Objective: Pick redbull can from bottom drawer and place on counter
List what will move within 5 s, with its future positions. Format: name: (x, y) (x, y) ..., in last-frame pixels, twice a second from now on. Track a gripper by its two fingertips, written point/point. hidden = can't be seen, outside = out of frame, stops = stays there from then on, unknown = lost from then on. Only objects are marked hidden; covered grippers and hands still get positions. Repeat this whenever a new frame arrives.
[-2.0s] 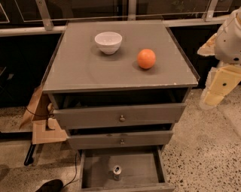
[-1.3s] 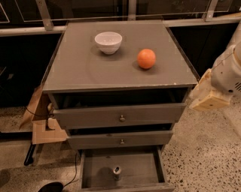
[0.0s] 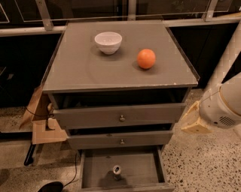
robot gripper: (180, 122)/(181, 129) (165, 144)/(165, 149) (154, 160)/(154, 164) (148, 169)/(148, 172) (143, 169)/(143, 172) (139, 169)/(139, 172) (137, 168)/(137, 171) (135, 167)/(135, 170) (131, 165)/(131, 168) (128, 165)/(128, 168) (125, 165)/(125, 169)

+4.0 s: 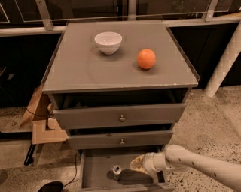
robot gripper: (131, 165)/(131, 168) (128, 165)/(128, 168) (125, 165)/(125, 169) (125, 162)/(125, 172) (125, 156)/(125, 177) (123, 157)/(123, 177) (122, 159)/(122, 178) (122, 161)/(120, 179) (120, 164)/(118, 180) (118, 165)/(116, 182) (116, 166)/(114, 179)

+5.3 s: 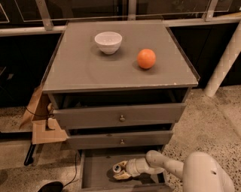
silver redbull can: (117, 172) (117, 172) (117, 171) (118, 171) (118, 166) (119, 166) (121, 165) (124, 159) (127, 152) (127, 150) (128, 145)
robot gripper: (115, 167)/(114, 177) (115, 166)/(113, 176) (115, 165)/(114, 175) (116, 165)/(115, 174) (116, 160)/(115, 171) (117, 160)/(115, 171) (119, 158)/(118, 169) (122, 151)/(120, 163) (125, 144)/(123, 157) (126, 142)/(123, 155) (126, 138)/(123, 151)

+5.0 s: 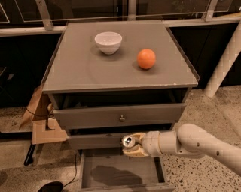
silver redbull can: (128, 145) (127, 128) (126, 115) (125, 105) (125, 95) (124, 93) (122, 90) (117, 82) (111, 72) (109, 66) (108, 64)
robot gripper: (126, 138)/(123, 151) (125, 118)/(120, 133) (125, 104)/(119, 120) (124, 92)/(118, 109) (124, 81)/(117, 98) (123, 79)/(116, 96) (121, 76)/(113, 92) (116, 70)/(109, 84) (111, 61)/(103, 73) (108, 55)/(101, 66) (108, 54)/(100, 64)

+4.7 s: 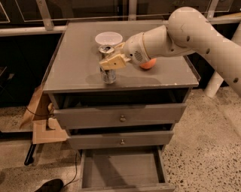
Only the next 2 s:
robot gripper: (107, 53)/(100, 64) (108, 54)/(100, 64) (109, 55)/(101, 65) (110, 55)/(101, 68) (111, 54)/(101, 75)

